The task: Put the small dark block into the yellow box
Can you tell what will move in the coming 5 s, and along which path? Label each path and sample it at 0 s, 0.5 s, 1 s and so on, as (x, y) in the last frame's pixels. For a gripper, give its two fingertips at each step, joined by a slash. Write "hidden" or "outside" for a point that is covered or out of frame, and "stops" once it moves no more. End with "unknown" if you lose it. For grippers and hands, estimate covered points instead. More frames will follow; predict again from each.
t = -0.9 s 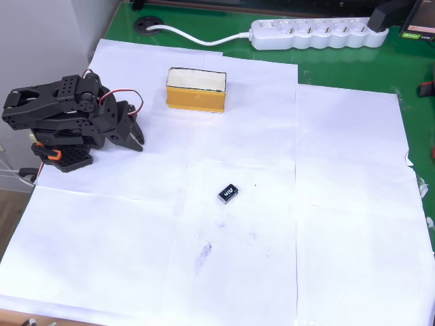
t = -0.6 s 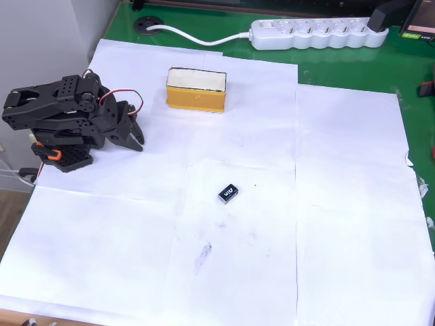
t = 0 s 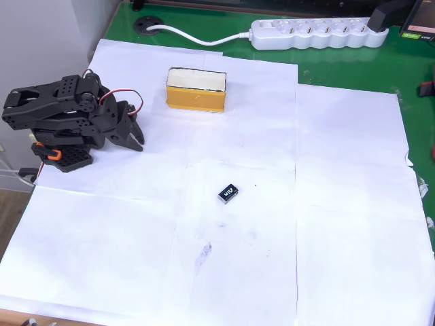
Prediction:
black gripper: (142, 151)/(143, 144) (142, 151)/(143, 144) (142, 151)/(143, 144) (149, 147)/(152, 139) (181, 132)/(193, 126) (198, 155)/(222, 159) (214, 174)/(244, 185) (217, 185)/(246, 197) (217, 195)/(245, 209) (219, 196)/(240, 205) (221, 196)/(234, 201)

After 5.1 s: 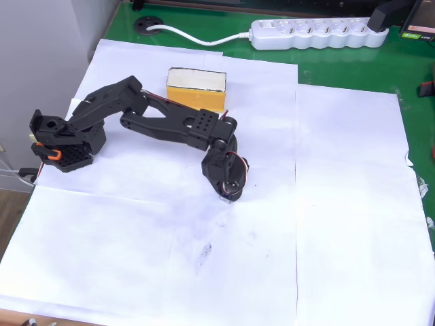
small dark block: (229, 193) (235, 182) (248, 156) (244, 90) (207, 47) (198, 59) (200, 71) (203, 87) stops
black gripper: (221, 196)/(235, 200) (227, 185)/(241, 188) (241, 162)/(255, 161) (240, 98)/(253, 91) (207, 55)/(213, 41) (199, 68)/(201, 55) (202, 79)/(204, 68) (203, 85)/(201, 60) (193, 79)/(188, 50) (156, 112)/(157, 82) (145, 141)/(147, 133)

